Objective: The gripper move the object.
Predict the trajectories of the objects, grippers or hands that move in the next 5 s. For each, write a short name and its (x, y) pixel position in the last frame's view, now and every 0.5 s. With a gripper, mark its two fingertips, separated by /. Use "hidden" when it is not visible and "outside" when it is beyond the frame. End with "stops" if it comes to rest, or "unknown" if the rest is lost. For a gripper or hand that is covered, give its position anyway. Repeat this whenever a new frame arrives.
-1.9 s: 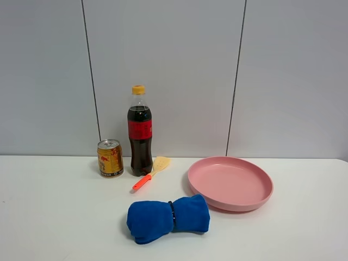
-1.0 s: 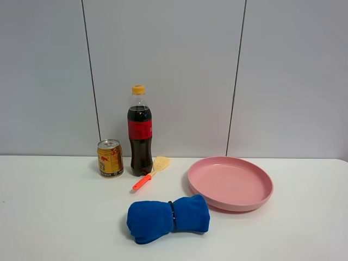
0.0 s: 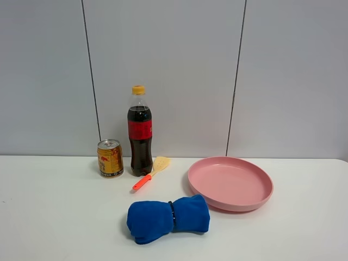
cola bottle with red label and yellow cap: (140, 132) (140, 132) (140, 132) (140, 132) (140, 132) (140, 132) (140, 132) (140, 132) (140, 132) (142, 133) (160, 112)
yellow spatula with orange handle: (153, 172) (153, 172) (153, 172) (153, 172) (153, 172) (153, 172) (153, 172) (153, 172) (153, 172) (154, 173) (163, 175)
black robot gripper: outside outside (90, 134)/(75, 113) (117, 125)/(105, 108) (141, 118)/(132, 105) (149, 118)/(141, 107) (153, 118)/(146, 108) (159, 120)/(154, 111) (162, 124)/(157, 115) (161, 126)/(154, 117) (180, 110)/(175, 99)

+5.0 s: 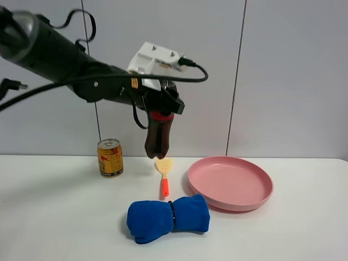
cola bottle with red label and yellow cap: (162, 110) (171, 83) (229, 88) (275, 103) (281, 143) (273, 165) (266, 170) (265, 176) (265, 182) stops
black robot gripper: (182, 108)/(177, 98) (197, 81)/(192, 65) (270, 79)/(258, 62) (325, 97)/(309, 77) (322, 152)/(310, 129) (306, 176)/(297, 153) (298, 175)/(290, 154) (303, 174)/(296, 155) (306, 173)/(301, 154) (300, 162)/(300, 143) (258, 127)/(246, 112)

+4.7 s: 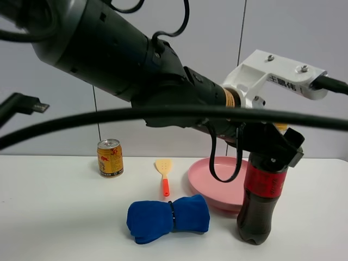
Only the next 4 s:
black robot gripper: (298, 158)/(300, 139) (235, 109)/(215, 97) (173, 59)/(130, 54) outside outside outside outside outside outside

